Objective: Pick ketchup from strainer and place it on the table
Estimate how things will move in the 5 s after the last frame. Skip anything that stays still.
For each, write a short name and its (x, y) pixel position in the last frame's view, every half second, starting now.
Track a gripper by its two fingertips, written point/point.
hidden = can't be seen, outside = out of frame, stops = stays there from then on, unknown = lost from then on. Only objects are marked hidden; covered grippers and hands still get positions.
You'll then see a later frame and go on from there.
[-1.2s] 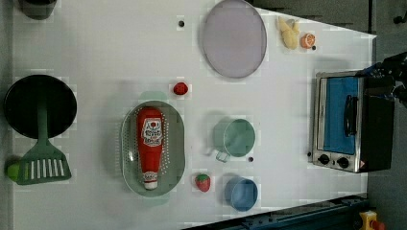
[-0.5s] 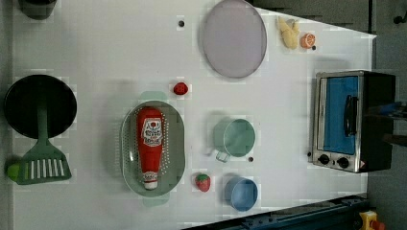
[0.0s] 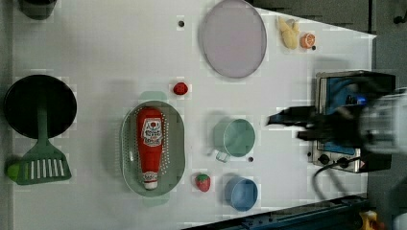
red plush ketchup bottle: (150, 145) (150, 145) (150, 145) (150, 145) (150, 145) (149, 155) (157, 164) (195, 154) (252, 123) (304, 107) (329, 105)
green oval strainer: (153, 149) (153, 149) (153, 149) (153, 149) (153, 149) (152, 155) (151, 159) stops
black robot gripper: (266, 121)/(296, 135) (197, 147)/(220, 157) (152, 159)/(172, 165) (146, 150)/(167, 154) (139, 142)/(158, 144) (138, 149)/(154, 150) (146, 156)/(159, 158) (183, 145)/(195, 146) (241, 114)/(254, 115) (296, 97)/(306, 99) (323, 94)/(331, 96)

